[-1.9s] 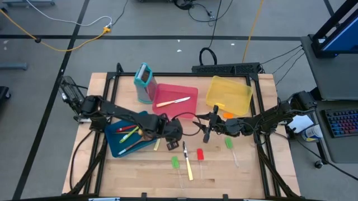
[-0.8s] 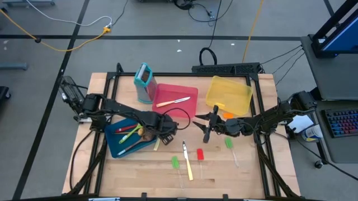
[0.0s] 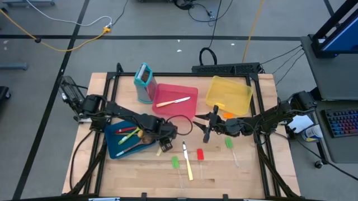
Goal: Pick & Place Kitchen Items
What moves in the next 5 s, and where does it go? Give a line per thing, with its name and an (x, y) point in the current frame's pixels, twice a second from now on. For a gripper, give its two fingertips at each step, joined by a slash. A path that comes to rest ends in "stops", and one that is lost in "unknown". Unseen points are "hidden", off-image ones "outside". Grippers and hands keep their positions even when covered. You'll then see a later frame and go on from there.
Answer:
cream-handled knife: (163, 140) (164, 142) (163, 145) (163, 148) (163, 148) (163, 148) (163, 147) (168, 144) (173, 140) (178, 136) (178, 115)
cream-handled knife: (187, 161) (187, 161) (187, 161) (187, 161) (187, 161) (187, 161) (187, 161) (191, 161) (194, 160) (197, 159) (197, 159)
robot's left gripper: (164, 137)/(167, 142) (168, 141)/(170, 146) (164, 144)/(165, 150) (160, 144)/(162, 150) (159, 146)/(161, 151) (160, 147)/(162, 152) (161, 146)/(163, 151) (158, 148)/(159, 153) (164, 148)/(165, 150) (173, 136)/(173, 138) (177, 111)/(178, 113)

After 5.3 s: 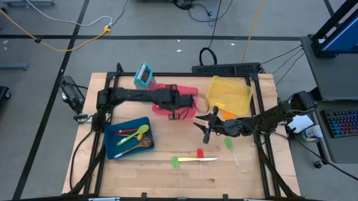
robot's left gripper: (175, 100)/(175, 102) (171, 100)/(171, 102) (171, 100)/(171, 103) (170, 99)/(171, 103) (169, 99)/(170, 102) (175, 99)/(176, 103) (182, 99)/(183, 103) (189, 111)/(189, 115) (195, 115)/(195, 119) (193, 127)/(193, 132) (188, 133)/(188, 138)
robot's right gripper: (193, 122)/(195, 117) (194, 126)/(195, 121) (194, 146)/(193, 139) (194, 153)/(192, 146) (194, 157)/(192, 150) (193, 162)/(192, 155) (194, 162)/(192, 155) (194, 162)/(193, 154) (191, 160)/(190, 152) (190, 161)/(189, 154) (191, 165)/(191, 158)

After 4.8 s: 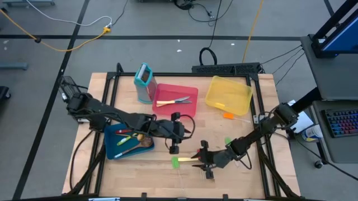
cream-handled knife: (197, 159) (197, 159) (196, 152) (192, 136) (186, 117) (181, 99) (180, 99) stops
robot's left gripper: (191, 132)/(191, 137) (185, 133)/(186, 137) (178, 132)/(179, 136) (172, 140)/(174, 144) (173, 141)/(174, 145) (174, 139)/(175, 143) (174, 135)/(175, 139) stops
robot's right gripper: (191, 165)/(191, 159) (192, 162)/(192, 156) (191, 151)/(191, 149) (187, 139)/(187, 138) (183, 108)/(183, 107) (177, 96)/(178, 95) (174, 96)/(175, 95) (176, 100)/(177, 97) (174, 99)/(176, 95) (184, 112)/(184, 108) (202, 124)/(203, 118)

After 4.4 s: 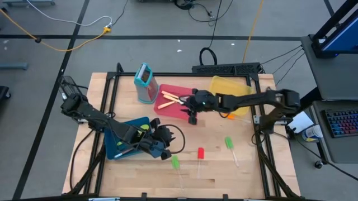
robot's right gripper: (180, 108)/(181, 104) (199, 121)/(200, 115) (214, 125)/(216, 119) (226, 116)/(229, 111) (227, 117)/(230, 113) (228, 117)/(228, 117) (223, 119)/(223, 119) (222, 115)/(223, 114) (227, 117)/(231, 113) (231, 118)/(236, 115) (231, 118)/(235, 115)

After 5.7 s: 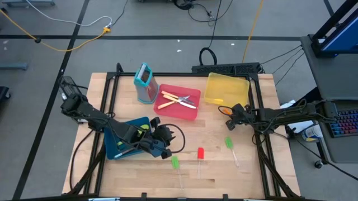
orange silicone brush: (234, 116) (231, 112) (228, 109) (225, 106) (226, 102) (227, 97) (228, 95) stops
robot's left gripper: (175, 132)/(176, 136) (175, 132)/(176, 136) (175, 132)/(176, 136) (175, 132)/(176, 136) (175, 132)/(176, 136) (175, 132)/(176, 136) (175, 132)/(176, 136) (175, 132)/(176, 136) (176, 132)/(178, 136) (177, 146)/(177, 151) (177, 157)/(175, 161)
robot's right gripper: (233, 119)/(233, 118) (229, 117)/(229, 117) (219, 120)/(219, 120) (215, 99)/(216, 99) (227, 87)/(227, 87) (226, 90)/(227, 89) (224, 89)/(227, 86) (219, 89)/(222, 86) (211, 119)/(212, 111) (211, 132)/(210, 125) (208, 133)/(208, 127)

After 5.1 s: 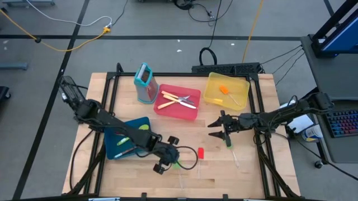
green silicone spatula: (177, 170) (178, 170) (178, 169) (181, 168) (183, 168) (184, 167) (184, 167) (184, 165) (186, 159) (187, 154) (186, 155)
robot's left gripper: (177, 159)/(175, 162) (181, 157)/(177, 163) (179, 161)/(173, 167) (177, 160)/(175, 163) (179, 161)/(177, 163) (179, 162)/(178, 164) (179, 161)/(178, 163) (181, 156)/(180, 158) (182, 151)/(182, 154) (187, 147)/(186, 150) (187, 149)/(185, 156)
robot's right gripper: (208, 134)/(207, 127) (208, 134)/(207, 127) (208, 134)/(207, 127) (208, 134)/(207, 127) (208, 134)/(207, 127) (208, 134)/(207, 127) (206, 138)/(206, 132) (197, 159)/(197, 153) (197, 160)/(197, 155) (197, 157)/(198, 152) (197, 157)/(198, 151)

